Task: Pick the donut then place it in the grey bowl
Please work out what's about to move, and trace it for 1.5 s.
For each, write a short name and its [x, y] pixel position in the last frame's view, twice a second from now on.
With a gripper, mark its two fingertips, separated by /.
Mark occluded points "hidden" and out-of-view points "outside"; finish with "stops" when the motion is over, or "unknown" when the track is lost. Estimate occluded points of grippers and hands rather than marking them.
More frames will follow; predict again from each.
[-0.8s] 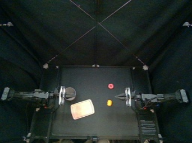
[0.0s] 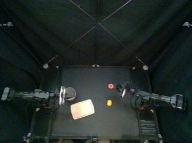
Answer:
right gripper: [114, 87]/[114, 85] [113, 88]/[116, 82] [111, 88]/[114, 83] [109, 89]/[112, 83]

